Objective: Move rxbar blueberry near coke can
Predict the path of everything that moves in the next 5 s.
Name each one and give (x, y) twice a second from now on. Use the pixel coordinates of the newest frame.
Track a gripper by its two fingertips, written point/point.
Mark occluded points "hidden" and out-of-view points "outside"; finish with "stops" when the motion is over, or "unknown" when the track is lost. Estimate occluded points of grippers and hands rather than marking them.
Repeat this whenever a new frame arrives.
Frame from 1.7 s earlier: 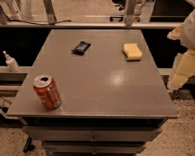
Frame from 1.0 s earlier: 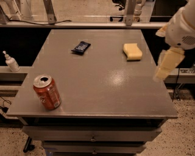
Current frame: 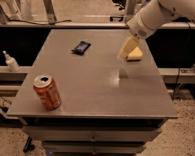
dark blue rxbar blueberry: (81, 48) (81, 48) (81, 48) (81, 48) (81, 48) (81, 48) (81, 48) (81, 48) (79, 48) (78, 49) (76, 51)
robot gripper with yellow fingers: (119, 58)/(127, 23) (113, 55)/(123, 23) (107, 54)/(117, 23) (97, 52)/(108, 24) (84, 53)/(97, 27) (78, 59)/(91, 34) (75, 61)/(88, 38) (75, 62)/(85, 41) (74, 61)/(82, 44) (74, 60)/(80, 45) (74, 58)/(78, 47)

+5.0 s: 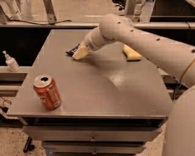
dark blue rxbar blueberry: (76, 51) (85, 45) (93, 39) (99, 27) (99, 25) (95, 29) (91, 41) (87, 57) (83, 73) (79, 81) (75, 86)
robot gripper with yellow fingers: (74, 58)/(78, 47) (81, 48)/(84, 41) (87, 37)/(90, 34) (94, 23)/(97, 20) (95, 21)/(97, 18) (92, 25)/(94, 21) (88, 37)/(90, 33) (85, 53)/(87, 48) (81, 67)/(83, 63) (76, 79)/(78, 75) (73, 85)/(74, 81)

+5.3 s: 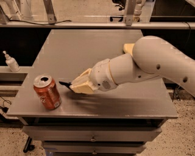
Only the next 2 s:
dark blue rxbar blueberry: (73, 87) (75, 92) stops
robot gripper with yellow fingers: (70, 87)/(72, 83) (67, 99)/(74, 76) (69, 108)/(80, 65) (75, 89)/(85, 46) (82, 64)/(90, 22)

